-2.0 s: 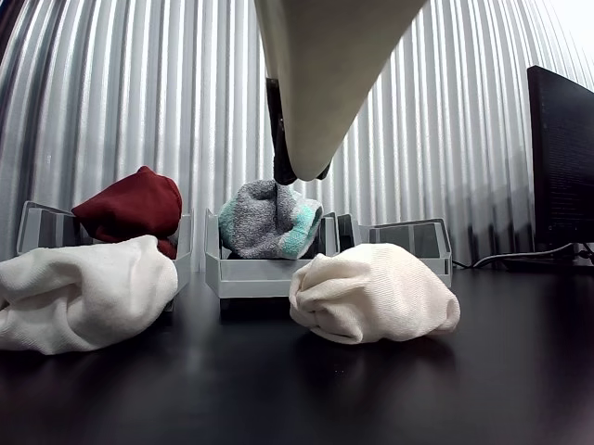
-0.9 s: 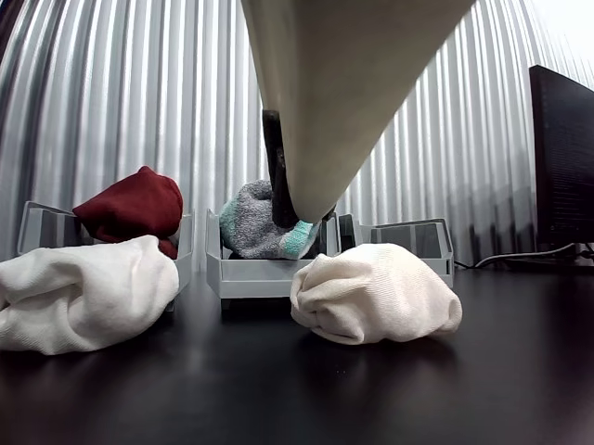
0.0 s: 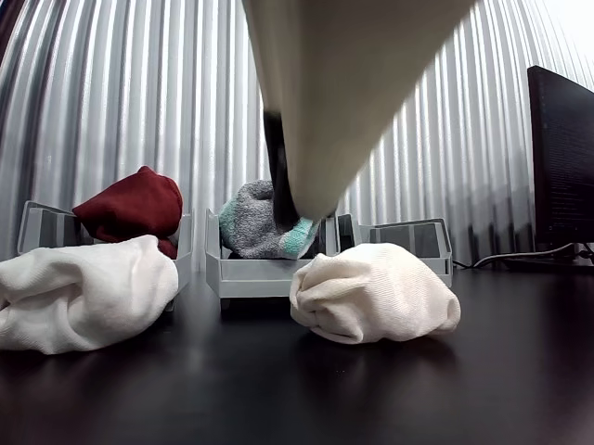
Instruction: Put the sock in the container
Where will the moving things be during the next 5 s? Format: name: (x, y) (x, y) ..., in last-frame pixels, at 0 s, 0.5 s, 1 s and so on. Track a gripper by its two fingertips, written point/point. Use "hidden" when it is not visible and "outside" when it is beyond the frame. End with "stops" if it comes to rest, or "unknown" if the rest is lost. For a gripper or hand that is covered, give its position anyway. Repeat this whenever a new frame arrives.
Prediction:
white rolled sock: (81, 295) (124, 294) (152, 293) (215, 290) (261, 288) (265, 288) (279, 288) (275, 288) (270, 289) (276, 264) (288, 200)
white robot gripper: (316, 220)/(288, 226) (314, 27)/(288, 32) (311, 6)/(291, 9) (309, 93)/(293, 94) (308, 166)/(294, 167) (308, 234)/(294, 236) (308, 237)/(289, 235) (307, 260)/(279, 249) (307, 282)/(268, 263) (307, 265)/(271, 247) (309, 200)/(286, 191)

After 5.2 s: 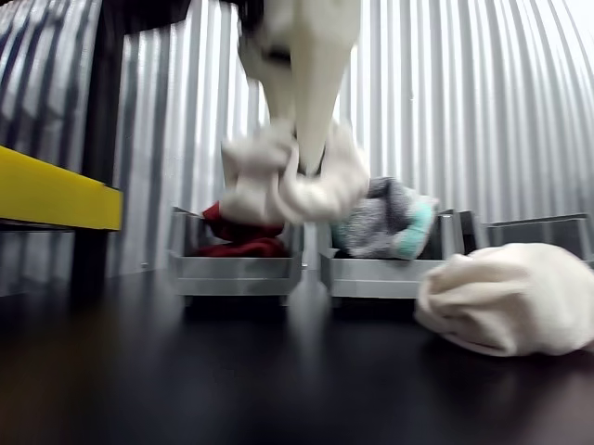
white rolled sock: (293, 174) (295, 107) (297, 102) (297, 106) (297, 130) (296, 160) (295, 185) (298, 214) (298, 244) (316, 256) (348, 257)
white robot gripper: (310, 173)/(291, 169) (312, 108)/(291, 105) (312, 105)/(293, 103) (307, 111)/(296, 111) (302, 138)/(297, 136) (299, 168)/(297, 165) (297, 192)/(296, 187) (297, 208)/(297, 201) (297, 213)/(297, 205) (297, 181)/(297, 176) (298, 128)/(296, 126)

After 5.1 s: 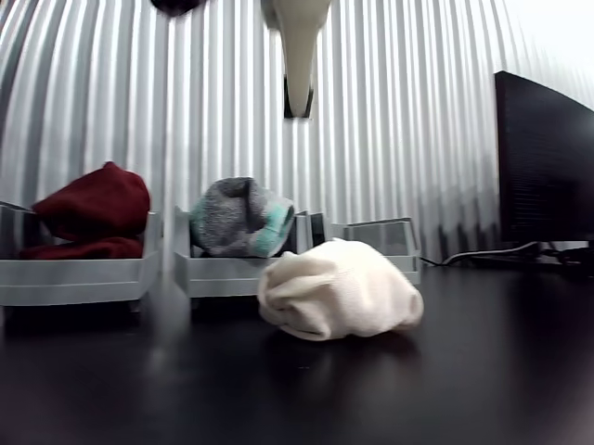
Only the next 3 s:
white rolled sock: (355, 257) (370, 258) (380, 258) (388, 259) stops
white robot gripper: (298, 117)/(296, 116) outside outside outside (309, 43)/(290, 48) (308, 94)/(289, 99) (306, 104)/(289, 109)

